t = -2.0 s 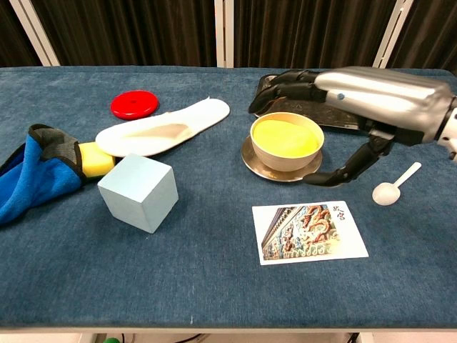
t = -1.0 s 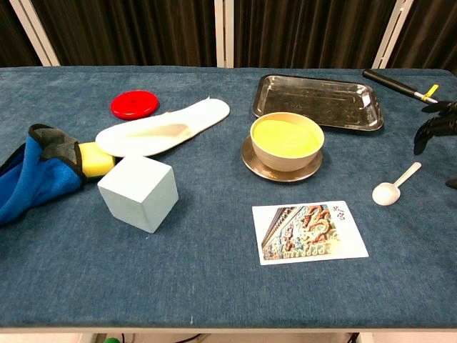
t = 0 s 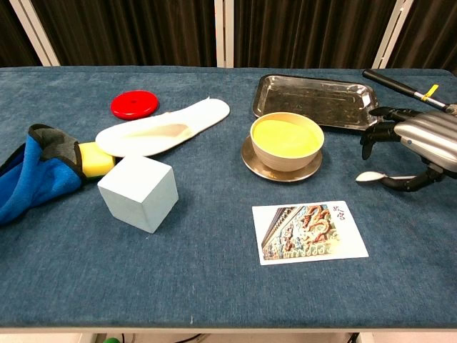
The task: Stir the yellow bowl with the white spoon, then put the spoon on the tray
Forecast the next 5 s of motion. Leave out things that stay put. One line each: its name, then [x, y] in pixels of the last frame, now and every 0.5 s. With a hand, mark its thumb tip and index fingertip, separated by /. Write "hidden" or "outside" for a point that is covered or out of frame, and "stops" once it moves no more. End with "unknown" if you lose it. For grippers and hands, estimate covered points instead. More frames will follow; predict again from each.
white plastic spoon: [382, 177] [382, 162] [382, 162] [381, 163] [398, 124] [342, 106] [294, 122] [296, 131] stops
five-fingered robot hand: [381, 180]/[365, 158] [368, 157]/[353, 137] [401, 172]/[393, 161] [397, 168]/[394, 160] [418, 127]/[412, 118] [362, 105]/[353, 96] [317, 117]/[303, 105] [329, 106]/[305, 89] [313, 124]/[302, 114] [304, 126]/[296, 118] [305, 125]/[299, 118]

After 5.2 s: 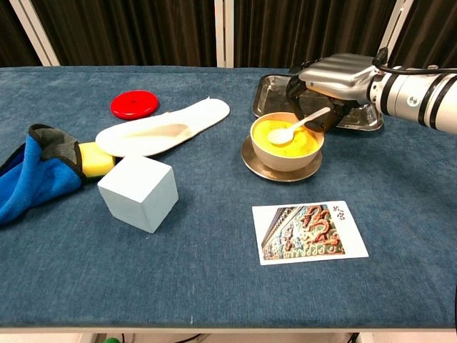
white plastic spoon: [295, 127] [300, 114] [300, 112] [289, 122] [289, 120] [305, 107] [293, 112] [297, 102] [299, 99] [288, 110] [287, 94]
five-fingered robot hand: [306, 124]/[301, 119] [316, 111]/[305, 103] [317, 98]/[305, 93] [306, 112]/[295, 105] [305, 108]/[295, 101] [322, 94]/[311, 88] [310, 98]/[298, 93] [311, 86]/[300, 81] [311, 82]/[300, 77] [300, 94]/[290, 89] [300, 79]/[290, 74]

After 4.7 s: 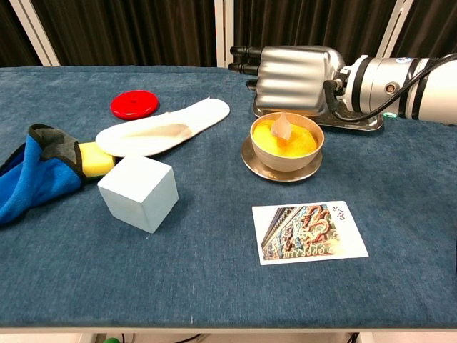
white plastic spoon: [283, 114] [290, 81] [286, 97] [288, 99] [287, 100] [283, 92] [285, 86] [284, 98] [283, 104] [300, 84] [315, 81]
five-fingered robot hand: [295, 99]/[285, 94] [304, 66]/[294, 61] [303, 84]/[293, 77] [303, 85]/[293, 79] [299, 86]/[288, 81] [293, 80]/[281, 76] [294, 72]/[283, 68] [294, 85]/[282, 81] [293, 91]/[281, 87] [317, 73]/[307, 66] [331, 78]/[328, 70]

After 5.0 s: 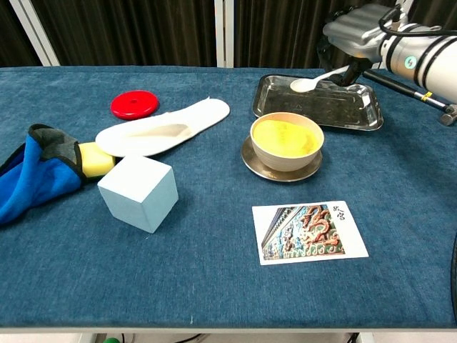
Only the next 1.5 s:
white plastic spoon: [315, 81] [306, 94] [311, 104] [314, 110]
five-fingered robot hand: [331, 78]/[328, 70] [319, 94]/[315, 86] [342, 81]/[332, 64] [356, 73]/[343, 51]

